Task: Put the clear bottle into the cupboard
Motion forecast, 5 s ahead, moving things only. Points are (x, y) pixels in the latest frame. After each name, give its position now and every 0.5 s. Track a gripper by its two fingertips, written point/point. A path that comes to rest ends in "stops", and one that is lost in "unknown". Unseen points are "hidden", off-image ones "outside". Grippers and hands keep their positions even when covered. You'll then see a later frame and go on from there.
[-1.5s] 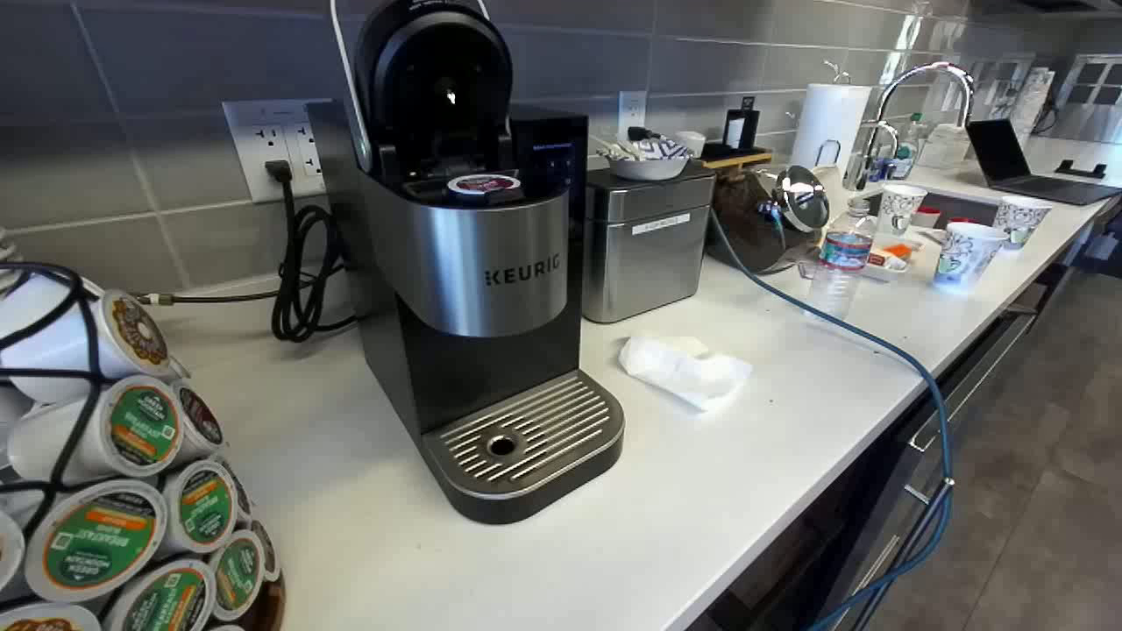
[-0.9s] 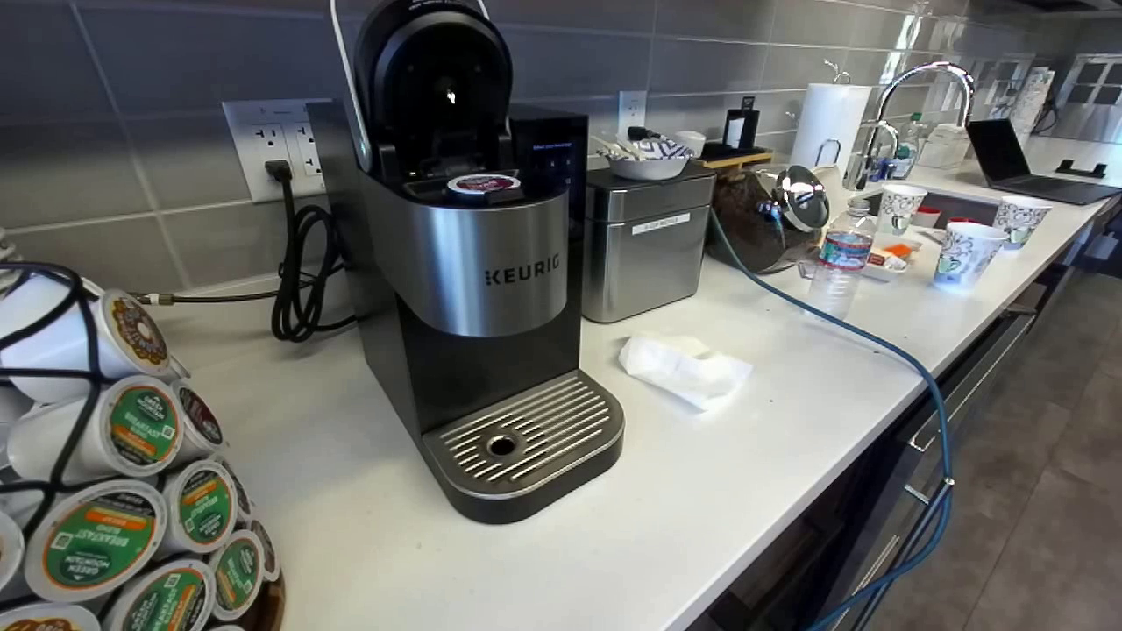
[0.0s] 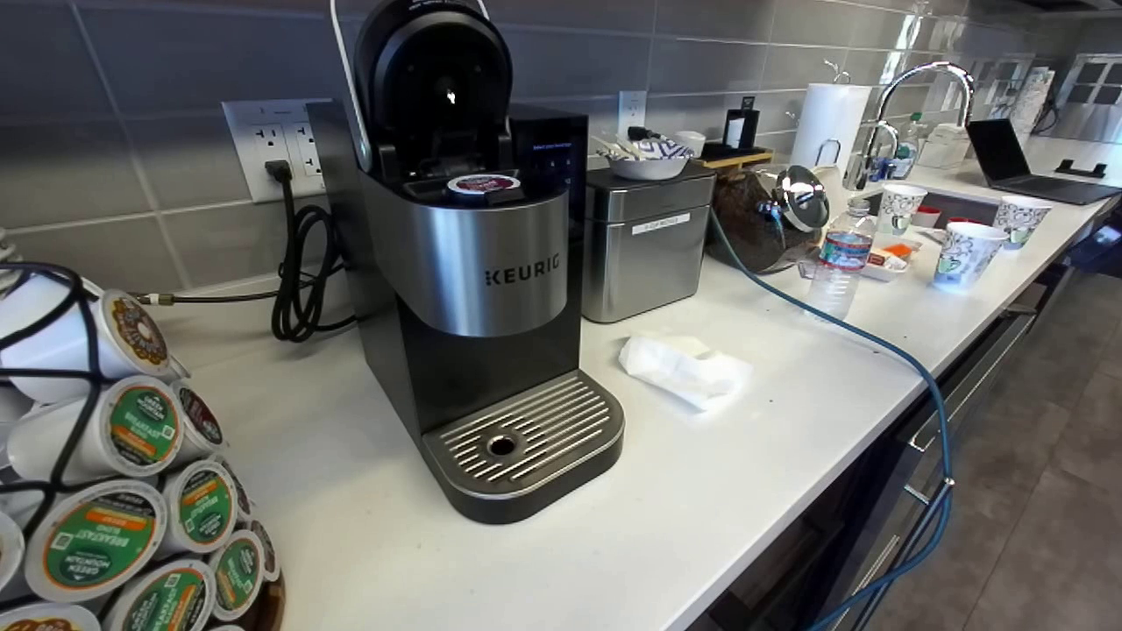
gripper: (1077, 268)/(1075, 262) (1002, 265)/(997, 265) (978, 257)/(972, 262) (936, 204)/(937, 204) (896, 174)/(898, 176) (889, 175)/(892, 178) (910, 146)/(901, 163) (898, 184)/(887, 207) (882, 196)/(871, 211) (867, 200)/(860, 209) (864, 203)/(863, 204)

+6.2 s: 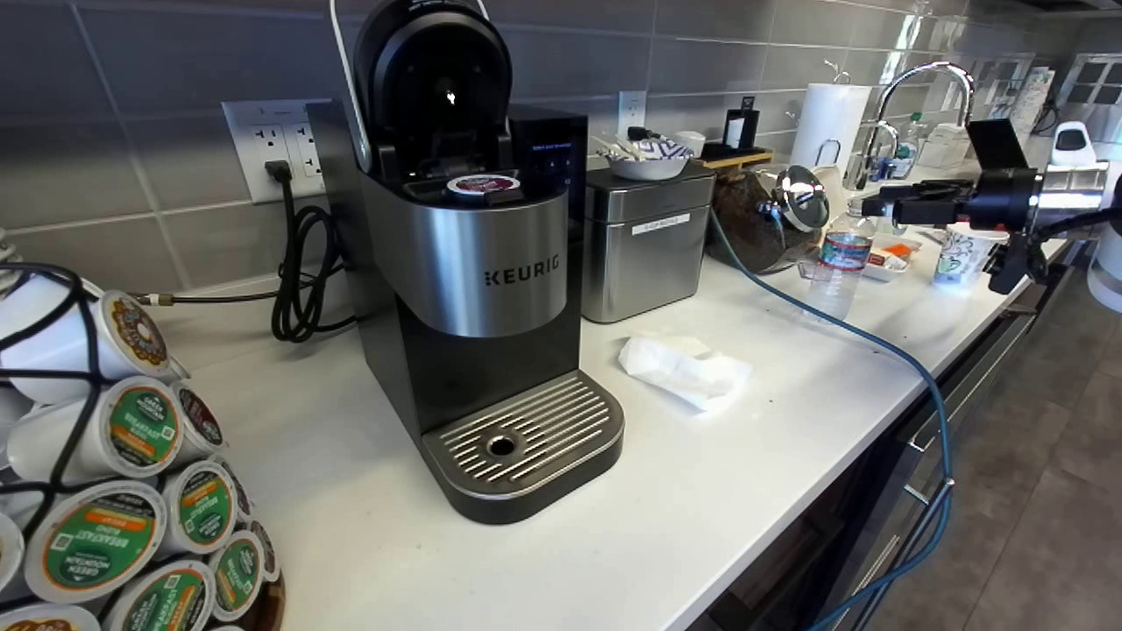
clear plastic water bottle: (840, 265) (840, 265) (839, 265) (837, 266) (836, 266) (835, 266) (834, 266) (833, 260) (842, 189) (857, 110) (880, 40)
gripper: (877, 195)/(862, 209) (861, 200)/(849, 210) (854, 198)/(849, 202) (851, 197)/(846, 201) (865, 191)/(850, 203) (863, 199)/(847, 213) (844, 207)/(838, 213) (843, 201)/(837, 206) (858, 109)/(856, 109) (870, 20)/(870, 20) outside

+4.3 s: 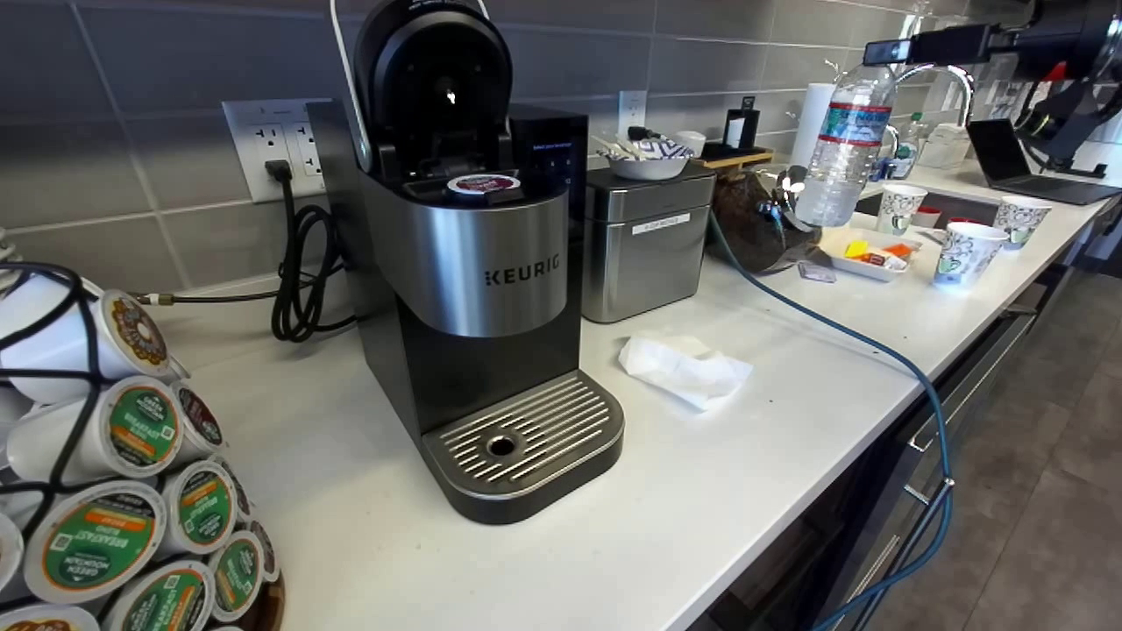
clear plastic water bottle: (847, 140) (876, 50) (884, 32) (870, 4) hidden hidden hidden hidden hidden hidden hidden
gripper: (865, 53)/(864, 53) outside outside outside outside outside outside outside outside outside outside

